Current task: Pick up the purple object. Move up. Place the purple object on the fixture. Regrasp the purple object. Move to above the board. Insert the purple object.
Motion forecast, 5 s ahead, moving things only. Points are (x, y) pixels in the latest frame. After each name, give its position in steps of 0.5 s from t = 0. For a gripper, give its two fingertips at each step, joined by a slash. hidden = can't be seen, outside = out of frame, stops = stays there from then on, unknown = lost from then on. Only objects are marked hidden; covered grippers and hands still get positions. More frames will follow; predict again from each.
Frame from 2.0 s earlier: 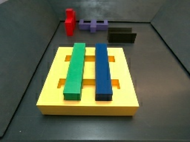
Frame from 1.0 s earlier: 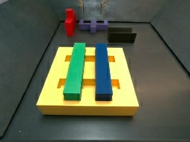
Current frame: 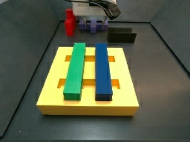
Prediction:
purple three-pronged block: (93, 26) (94, 26) (95, 26) (95, 26) (95, 22) (98, 18) (103, 15) (109, 12) (117, 10) (123, 11) (126, 13)
robot gripper: (86, 28)/(103, 28) (91, 31)/(98, 31) (91, 32)/(99, 32) (91, 32)/(99, 32) (91, 28)/(99, 28) (94, 23)/(102, 23) (100, 20)/(108, 19) (105, 16)/(114, 15) (113, 13)/(122, 12) (119, 12)/(129, 11) (121, 14)/(131, 13)

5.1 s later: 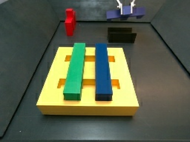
purple three-pronged block: (126, 14) (127, 23) (123, 27) (121, 29) stops
robot gripper: (122, 15)/(132, 13) (123, 23)/(133, 23) (120, 27)/(130, 26) (117, 29)/(129, 28) (114, 28)/(135, 27) (115, 27)/(136, 26) (115, 25)/(136, 26) (115, 25)/(136, 26) (114, 23)/(135, 24) (113, 23)/(134, 24) (112, 24)/(133, 25)

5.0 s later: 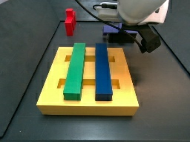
purple three-pronged block: (121, 30) (121, 30) (121, 29) (121, 29) (121, 28) (120, 28) (121, 22) hidden hidden hidden hidden
robot gripper: (112, 24)/(133, 25) (111, 28)/(132, 29) (114, 29)/(129, 29) (117, 29)/(127, 30) (117, 30)/(125, 30) (116, 29)/(125, 30) (117, 23)/(126, 23) outside outside outside outside

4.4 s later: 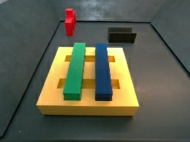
purple three-pronged block: hidden hidden hidden (94, 34) (90, 52) (87, 58) (87, 61) (89, 61) (89, 61) (88, 60) (87, 58)
robot gripper: outside outside outside (84, 22)/(107, 22) (81, 44)/(101, 43) (77, 50)/(97, 50) (77, 54)/(96, 53) (79, 54)/(99, 53) (79, 54)/(99, 53) (79, 53)/(99, 52) (77, 51)/(97, 50)

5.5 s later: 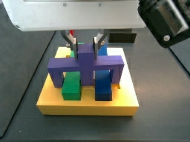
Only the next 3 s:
purple three-pronged block: (86, 67) (90, 68) (89, 71) (89, 71) (89, 71) (89, 72) (89, 74)
robot gripper: (76, 60)/(96, 59) (81, 60)/(100, 60) (80, 64)/(98, 64) (80, 64)/(98, 64) (81, 65)/(99, 65) (81, 66)/(99, 66) (81, 67)/(99, 68)

